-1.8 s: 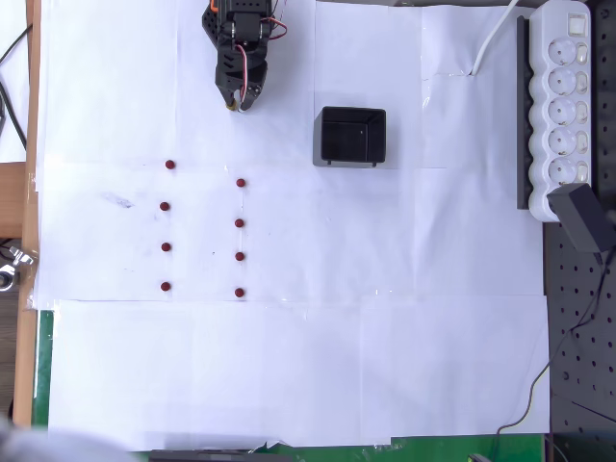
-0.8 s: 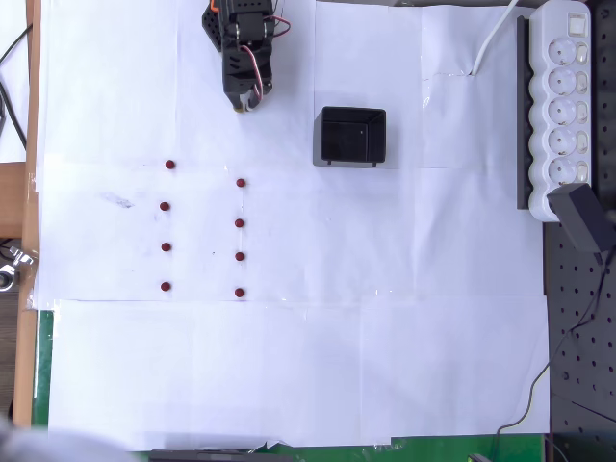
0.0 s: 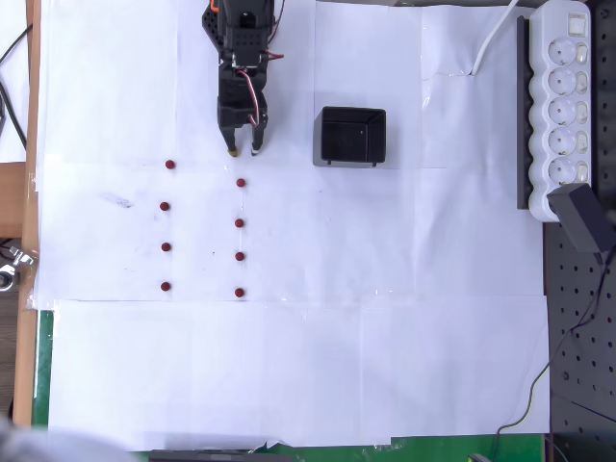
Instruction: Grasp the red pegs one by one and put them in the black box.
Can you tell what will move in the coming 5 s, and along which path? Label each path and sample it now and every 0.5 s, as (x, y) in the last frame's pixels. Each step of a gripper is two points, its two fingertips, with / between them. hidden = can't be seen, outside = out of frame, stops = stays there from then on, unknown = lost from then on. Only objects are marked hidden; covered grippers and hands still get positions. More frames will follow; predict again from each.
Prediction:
red peg: (241, 182) (241, 182) (241, 182) (241, 182) (238, 183) (244, 173) (311, 145) (351, 140) (348, 149) (344, 155) (346, 159)
black robot gripper: (234, 154)/(254, 154) (233, 164)/(254, 164) (231, 180)/(251, 180) (231, 185)/(250, 185) (231, 185)/(244, 186) (236, 174)/(251, 175) (302, 147)/(318, 147) (340, 141)/(358, 141) (343, 145)/(370, 146) (302, 151)/(336, 153) (237, 157)/(272, 161)

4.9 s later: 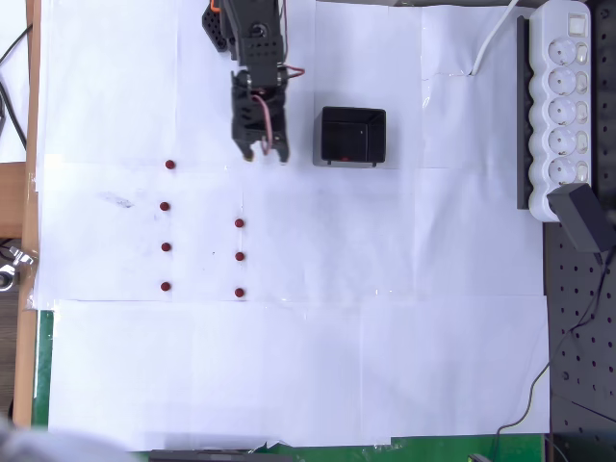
red peg: (170, 165) (170, 165) (170, 165) (170, 165) (170, 165) (170, 165) (170, 163) (170, 159) (244, 143) (326, 133) (343, 144)
black robot gripper: (248, 159)/(284, 162) (202, 152)/(234, 161) (177, 151)/(207, 163) (169, 152)/(197, 165) (166, 155)/(189, 167) (163, 158)/(181, 169) (161, 159)/(176, 168) (163, 157)/(176, 164) (236, 141)/(251, 146) (316, 132)/(333, 135) (338, 137)/(368, 141)

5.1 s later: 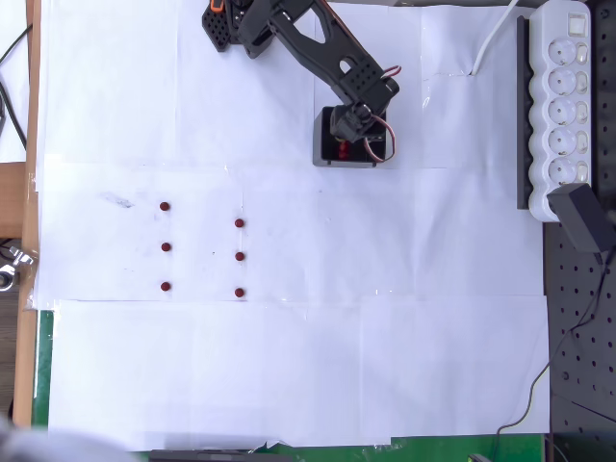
red peg: (239, 223) (239, 223) (239, 223) (239, 223) (239, 223) (239, 223) (240, 223) (241, 222) (240, 222) (240, 219) (244, 203)
black robot gripper: (340, 139)/(372, 142) (281, 160)/(316, 161) (263, 176)/(296, 177) (245, 192)/(277, 193) (227, 208)/(258, 210) (229, 215)/(258, 217) (231, 222)/(257, 224) (232, 227)/(257, 229) (232, 226)/(255, 227) (233, 220)/(247, 221) (243, 200)/(258, 202)

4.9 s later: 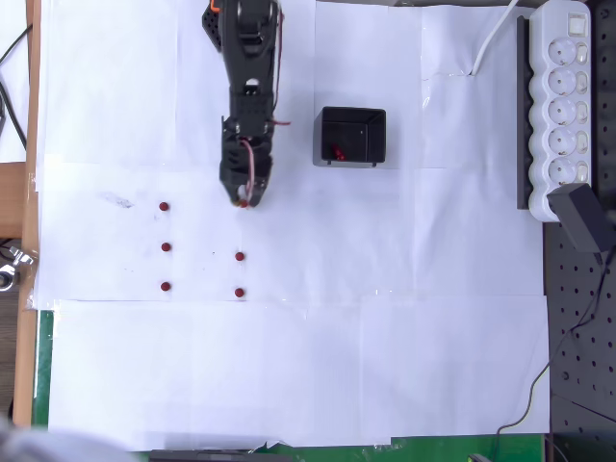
red peg: (244, 203) hidden hidden hidden (337, 139) stops
red peg: (165, 206) (165, 206) (165, 206) (165, 206) (165, 206) (165, 206) (165, 206) (165, 206) (165, 206) (168, 202) (205, 180)
black robot gripper: (237, 203)/(250, 205) (267, 187)/(287, 190) (297, 170)/(325, 174) (327, 154)/(362, 159) (224, 171)/(258, 182) (164, 182)/(196, 197) (156, 189)/(188, 204) (153, 198)/(186, 213) (152, 202)/(178, 214) (158, 198)/(173, 206) (198, 178)/(212, 183)

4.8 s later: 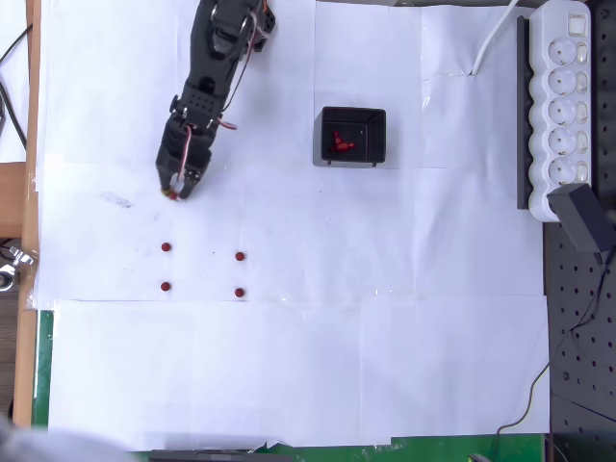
red peg: (173, 195) (253, 157) (336, 133) (344, 141) stops
black robot gripper: (167, 193)/(179, 198) (245, 156)/(261, 159) (327, 131)/(344, 133) (334, 137)/(367, 141) (269, 178)/(308, 182) (233, 220)/(271, 223) (227, 237)/(265, 239) (226, 250)/(262, 251) (224, 257)/(261, 257) (224, 258)/(255, 259) (227, 257)/(247, 258)

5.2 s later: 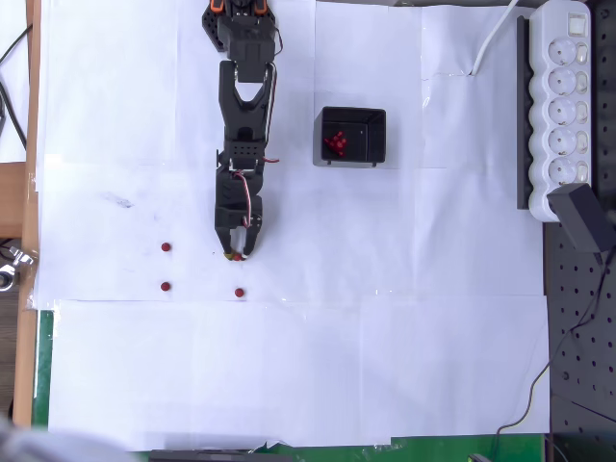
red peg: (237, 256) (245, 234) (308, 170) (343, 142) (341, 148) stops
black robot gripper: (229, 257)/(244, 257) (238, 233)/(253, 234) (299, 169)/(315, 171) (334, 139)/(359, 142) (319, 151)/(355, 156) (249, 191)/(289, 198) (168, 209)/(201, 223) (160, 221)/(193, 234) (157, 239)/(191, 250) (154, 246)/(183, 257) (154, 246)/(175, 255)

